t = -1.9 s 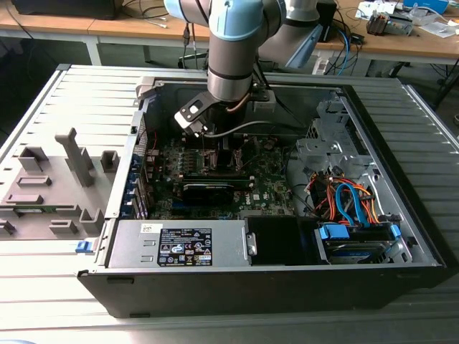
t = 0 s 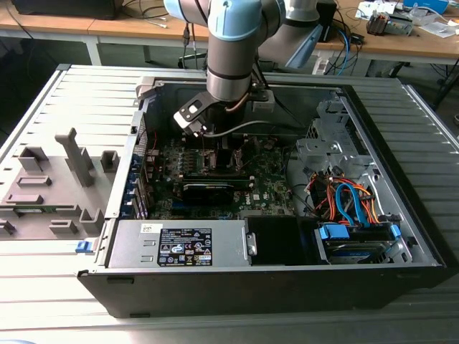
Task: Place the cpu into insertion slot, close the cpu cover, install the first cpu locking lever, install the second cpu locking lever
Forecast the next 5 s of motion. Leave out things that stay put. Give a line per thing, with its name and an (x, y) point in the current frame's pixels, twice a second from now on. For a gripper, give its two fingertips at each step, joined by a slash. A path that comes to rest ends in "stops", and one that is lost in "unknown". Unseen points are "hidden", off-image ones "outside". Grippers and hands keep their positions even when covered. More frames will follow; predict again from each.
gripper: (220, 170)/(220, 154) (220, 170)/(219, 153) (220, 166)/(220, 150) (221, 164)/(221, 154) (223, 161)/(223, 160) (223, 162)/(223, 162) (223, 163)/(223, 163) (224, 155)/(223, 155) (224, 148)/(224, 147) (224, 144)/(224, 144) (225, 142)/(225, 142)

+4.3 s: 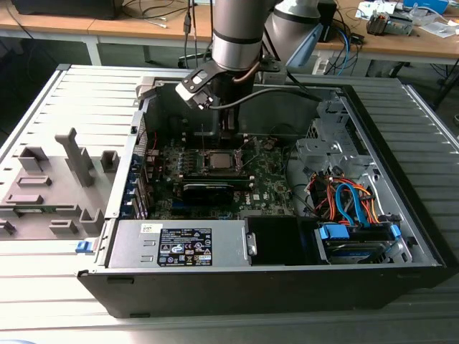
gripper: (224, 145)/(224, 145) (225, 143)/(225, 143) (225, 142)/(225, 142) (225, 142)/(225, 142) (227, 141)/(227, 141) (233, 141)/(233, 140) (238, 141)/(238, 141) (242, 141)/(242, 141) (246, 141)/(245, 141) (249, 141)/(249, 141) (251, 141)/(251, 141)

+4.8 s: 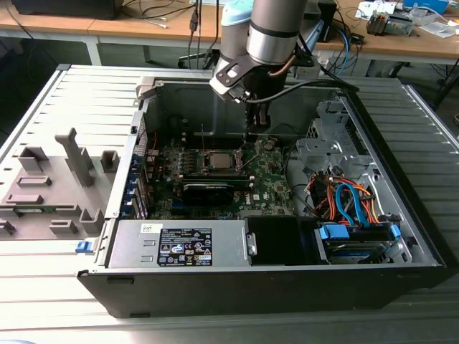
gripper: (250, 141)/(250, 141) (254, 141)/(253, 141) (257, 142)/(257, 142) (263, 142)/(263, 142) (265, 140)/(265, 140) (269, 140)/(268, 140) (269, 142)/(269, 142) (269, 144)/(269, 144) (267, 145)/(267, 144) (265, 145)/(264, 144) (262, 144)/(262, 144)

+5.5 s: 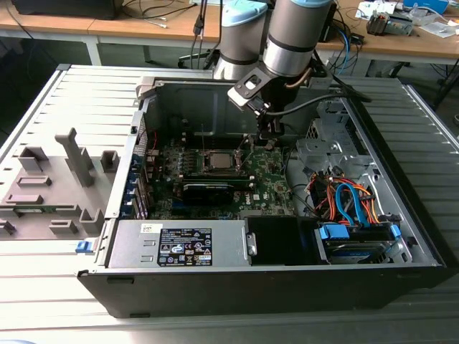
metal CPU socket cover: (245, 150) (245, 150) (243, 150) (242, 150) (241, 149) (239, 149) (234, 152) (224, 158) stops
gripper: (260, 144)/(260, 144) (259, 144)/(259, 144) (257, 144)/(257, 144) (254, 144)/(254, 144) (253, 144)/(252, 144) (250, 144)/(250, 144) (249, 144)/(249, 144) (248, 144)/(248, 144) (243, 146)/(243, 146) (240, 147)/(240, 147) (235, 147)/(235, 147)

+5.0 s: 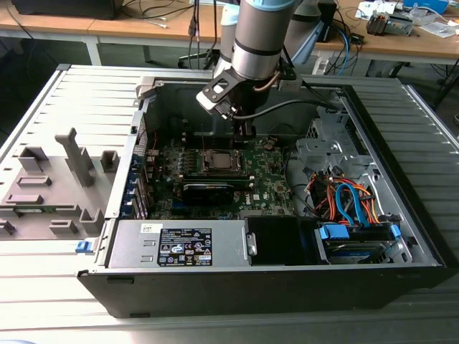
gripper: (235, 147)/(235, 147) (233, 149)/(233, 149) (230, 151)/(230, 150) (226, 152)/(226, 152) (224, 154)/(224, 154) (221, 156)/(221, 155) (218, 157)/(218, 157) (216, 159)/(216, 159) stops

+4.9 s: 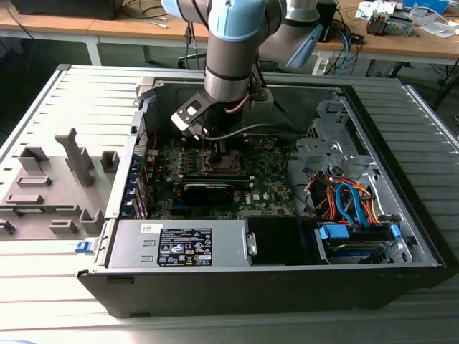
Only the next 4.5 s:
gripper: (215, 162)/(215, 161) (215, 162)/(215, 162) (215, 160)/(215, 160) (215, 157)/(215, 156) (215, 155)/(215, 155) (215, 153)/(215, 153) (215, 152)/(215, 152) (215, 151)/(215, 151) (216, 148)/(216, 148) (216, 146)/(216, 146)

